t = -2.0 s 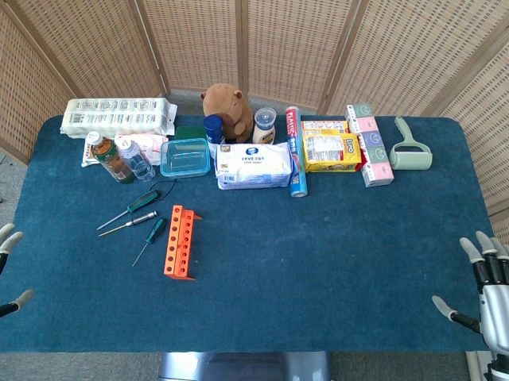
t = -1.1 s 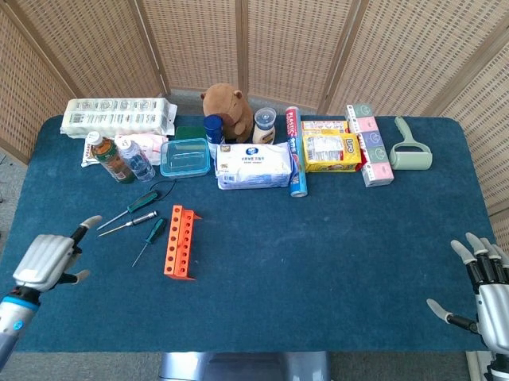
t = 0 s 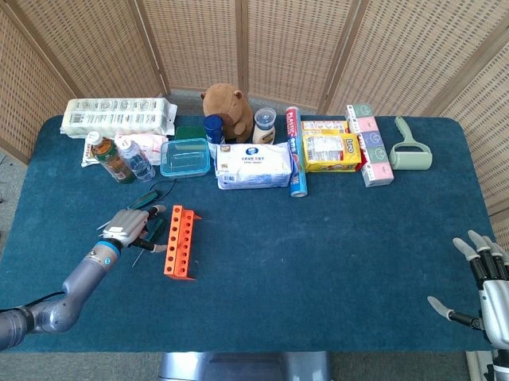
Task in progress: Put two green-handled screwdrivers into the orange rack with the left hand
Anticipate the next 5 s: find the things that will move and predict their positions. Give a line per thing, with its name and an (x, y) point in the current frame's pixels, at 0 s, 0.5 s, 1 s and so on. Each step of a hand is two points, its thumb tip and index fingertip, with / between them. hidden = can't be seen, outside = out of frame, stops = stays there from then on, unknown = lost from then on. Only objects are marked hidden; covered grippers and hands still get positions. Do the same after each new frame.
left robot hand: (166, 248)/(165, 209) (168, 246)/(166, 212) (165, 249)/(160, 216) (166, 252)/(161, 218) (161, 258)/(157, 224) (161, 245)/(157, 212) (164, 251)/(159, 218) (157, 255)/(154, 222) (167, 247)/(164, 214) (166, 253)/(165, 222) (164, 257)/(162, 226)

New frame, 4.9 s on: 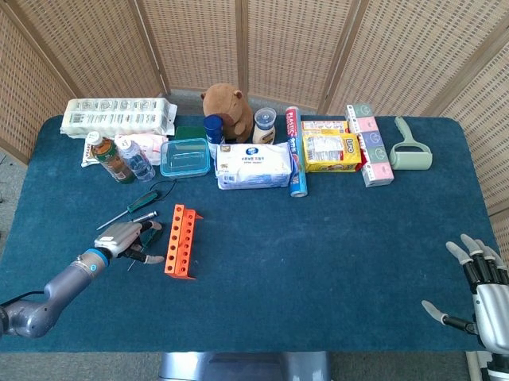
small green-handled screwdriver: (150, 241) (150, 241) (147, 246) (141, 254) (138, 257) (138, 256) (137, 256) (137, 256) (133, 254) (130, 250) (130, 249)
left robot hand: (163, 259)/(161, 228) (167, 248)/(166, 217) (164, 255)/(162, 225) (158, 267)/(157, 236) (149, 286)/(152, 254) (142, 292)/(146, 260) (138, 291)/(142, 260) (134, 295)/(139, 263) (127, 290)/(129, 261) (118, 274)/(119, 243) (114, 266)/(124, 233)

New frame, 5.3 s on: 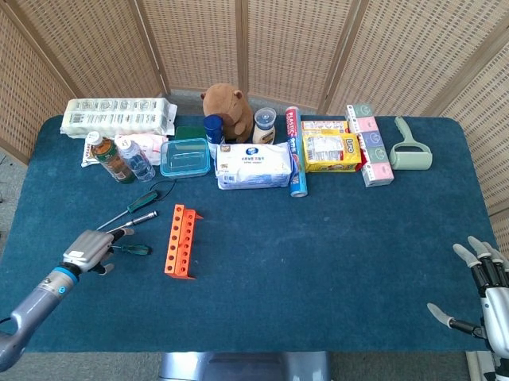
small green-handled screwdriver: (130, 249) (130, 249) (130, 249) (130, 249) (127, 248) (122, 248) (120, 258) (136, 288) (144, 290) (147, 283) (152, 280)
left robot hand: (113, 267)/(133, 233) (130, 262)/(145, 241) (135, 260)/(148, 242) (138, 259)/(149, 245) (135, 257)/(146, 247) (129, 257)/(140, 249) (121, 269)/(132, 260) (126, 302)/(136, 294) (133, 302)/(143, 294) (138, 295)/(148, 286) (143, 290)/(153, 281)

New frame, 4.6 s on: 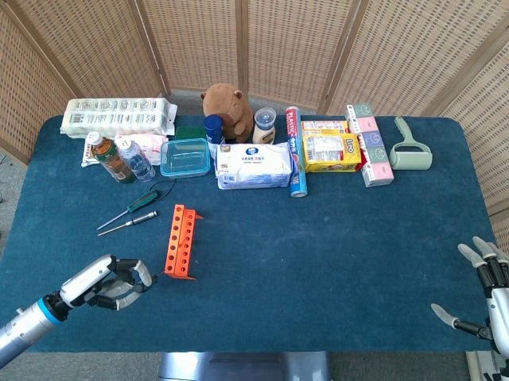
small green-handled screwdriver: (148, 282) (153, 279) (157, 272) (163, 266) (169, 264) stops
left robot hand: (139, 293)/(149, 284) (144, 289)/(154, 280) (149, 279)/(158, 270) (154, 270)/(163, 260) (158, 267)/(171, 253) (155, 263)/(172, 234) (139, 252)/(151, 210) (117, 230)/(123, 189) (117, 219)/(118, 182) (126, 219)/(126, 186) (140, 218)/(139, 187)

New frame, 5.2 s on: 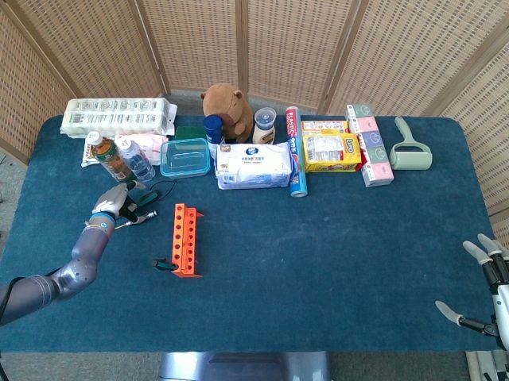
left robot hand: (146, 217)/(145, 187) (148, 221)/(149, 190) (146, 217)/(145, 187) (149, 223)/(149, 192) (151, 219)/(154, 190) (143, 216)/(149, 186) (136, 215)/(142, 187) (141, 216)/(148, 194) (142, 215)/(149, 195) stops

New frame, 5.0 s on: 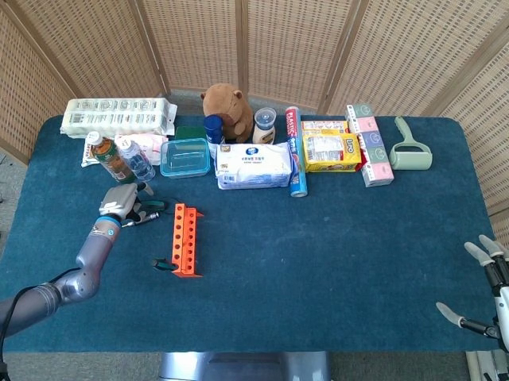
green-handled screwdriver with black loop: (142, 205) (142, 205) (142, 205) (142, 204) (136, 197) (126, 188) (131, 195) (143, 215) (149, 232) (150, 241) (152, 239)
left robot hand: (145, 213)/(152, 194) (145, 211)/(153, 197) (148, 213)/(153, 199) (147, 210)/(154, 199) (141, 206)/(150, 195) (128, 200)/(136, 190) (129, 205)/(140, 194) (138, 225)/(151, 210) (141, 242)/(155, 226) (142, 250)/(157, 234) (143, 247)/(157, 230)

